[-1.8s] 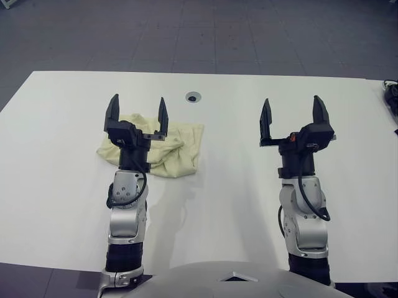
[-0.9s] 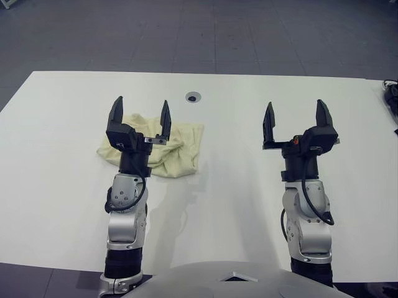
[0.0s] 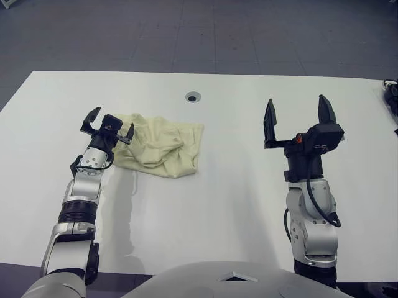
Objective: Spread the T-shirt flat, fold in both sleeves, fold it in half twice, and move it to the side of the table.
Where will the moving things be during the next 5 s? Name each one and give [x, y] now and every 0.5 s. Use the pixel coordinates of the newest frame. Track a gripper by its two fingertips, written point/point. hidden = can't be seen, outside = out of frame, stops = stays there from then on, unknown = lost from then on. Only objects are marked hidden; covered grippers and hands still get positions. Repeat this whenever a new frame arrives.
pale yellow T-shirt: [155, 145] [172, 150] [215, 182] [226, 207] [227, 212] stops
left gripper: [101, 107]/[132, 122] [127, 111]/[152, 132] [166, 142]/[191, 160] [170, 171]/[198, 187] [162, 138]/[195, 157] [195, 157]/[205, 191] [213, 179]/[216, 210] [214, 175]/[216, 208] [214, 176]/[215, 210] [211, 191]/[210, 225] [210, 196]/[207, 231]
right gripper: [271, 98]/[320, 94] [268, 98]/[317, 93] [270, 93]/[320, 90] [272, 90]/[321, 87] [270, 87]/[320, 84] [257, 84]/[306, 79] [249, 87]/[295, 79] [245, 88]/[292, 79] [242, 89]/[290, 79] stops

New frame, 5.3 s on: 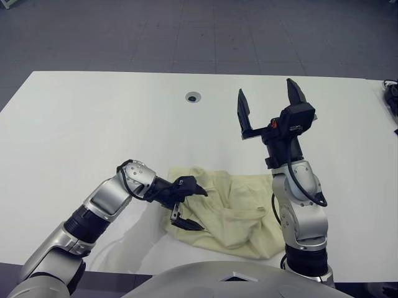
pale yellow T-shirt: [227, 212] [226, 214] [226, 214] [226, 214] [226, 214] [225, 214] [225, 214] [225, 214] [225, 214] [227, 220] [229, 225]
left gripper: [208, 196]/[205, 229] [206, 202]/[206, 221] [207, 202]/[210, 209] [209, 202]/[212, 209] [212, 207]/[215, 214] [211, 220]/[214, 227] [208, 229]/[211, 236] [209, 236]/[212, 243] [208, 237]/[211, 244] [203, 245]/[206, 252] [198, 253]/[201, 260]
right gripper: [240, 88]/[288, 78] [239, 88]/[287, 78] [239, 89]/[287, 78] [243, 86]/[291, 75] [260, 122]/[292, 102] [281, 206]/[281, 167] [276, 230]/[266, 192] [265, 230]/[256, 206] [264, 225]/[259, 213] [280, 249]/[277, 241] [296, 274]/[296, 269]

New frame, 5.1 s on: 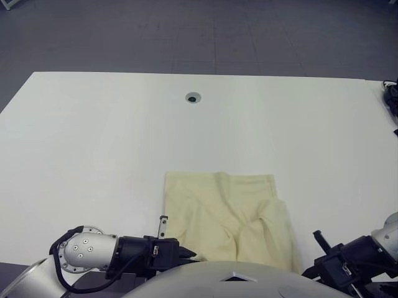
pale yellow T-shirt: [229, 226] [212, 204] [209, 163] [210, 131] [209, 122] [211, 143] [214, 172] [218, 200] [218, 202] [219, 204] [223, 204]
left gripper: [197, 255]/[200, 261] [200, 239]/[203, 245] [186, 182]/[189, 186] [192, 146]/[194, 150] [185, 122]/[188, 125] [184, 155]/[186, 161] [186, 203]/[187, 211] [188, 251]/[187, 262] [182, 199]/[190, 222] [179, 164]/[194, 194] [182, 155]/[197, 182]
right gripper: [300, 279]/[299, 274] [259, 233]/[260, 226] [238, 194]/[241, 188] [235, 156]/[237, 152] [246, 142]/[249, 137] [258, 174]/[259, 167] [269, 216]/[268, 206] [280, 258]/[277, 245] [286, 227]/[286, 201] [294, 212]/[293, 177] [303, 222]/[298, 186]

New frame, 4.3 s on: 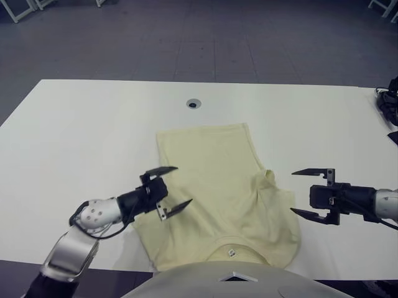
pale yellow T-shirt: [218, 204] [222, 204] [226, 204] [226, 202] [227, 201] [229, 200] [236, 203] [243, 206] [239, 206] stops
left gripper: [178, 168]/[192, 199] [181, 158]/[196, 187] [184, 149]/[200, 175] [190, 147]/[205, 177] [184, 160]/[196, 197] [183, 205]/[185, 246] [179, 203]/[179, 243] [174, 200]/[174, 240] [183, 188]/[187, 227] [174, 143]/[191, 174] [190, 134]/[206, 161]
right gripper: [290, 209]/[291, 174] [299, 218]/[296, 183] [308, 228]/[301, 191] [283, 203]/[284, 166] [248, 161]/[259, 128] [224, 153]/[231, 124] [236, 157]/[244, 128] [247, 161]/[257, 133] [232, 142]/[253, 109] [259, 134]/[289, 103] [264, 152]/[284, 122]

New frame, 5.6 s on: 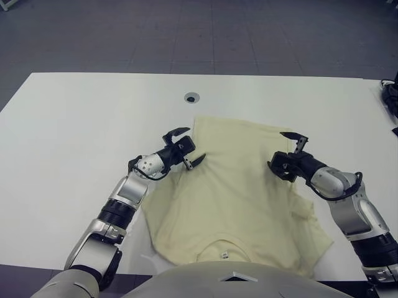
pale yellow T-shirt: [236, 202] [235, 197] [229, 194] [227, 194] stops
left gripper: [190, 129]/[206, 153] [186, 127]/[202, 152] [177, 125]/[195, 149] [171, 119]/[191, 143] [166, 114]/[189, 138] [155, 106]/[182, 134] [127, 179]/[138, 217] [129, 191]/[132, 228] [135, 194]/[135, 220] [141, 203]/[138, 211] [151, 198]/[149, 204]
right gripper: [267, 161]/[279, 132] [263, 153]/[271, 123] [259, 151]/[266, 121] [252, 145]/[262, 115] [246, 139]/[258, 108] [248, 125]/[270, 92] [261, 118]/[297, 93] [250, 126]/[284, 106] [246, 125]/[280, 105] stops

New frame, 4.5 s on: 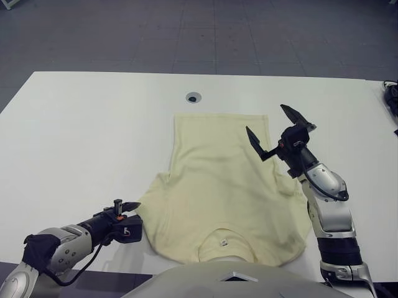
pale yellow T-shirt: [225, 194] [226, 193] [228, 193] [230, 193] stops
left gripper: [141, 204]/[139, 210] [152, 198]/[149, 203] [162, 192]/[160, 197] [177, 190]/[175, 195] [203, 204]/[201, 209] [209, 204]/[207, 209] [213, 190]/[215, 203] [204, 158]/[215, 179] [168, 133]/[194, 147] [140, 114]/[179, 123] [147, 114]/[185, 126]
right gripper: [246, 125]/[280, 104] [245, 124]/[280, 103] [245, 123]/[280, 102] [245, 122]/[280, 101] [244, 123]/[279, 101] [242, 124]/[277, 101] [242, 124]/[276, 101] [259, 141]/[287, 116] [301, 185]/[313, 153] [331, 219]/[331, 185] [319, 216]/[317, 197]

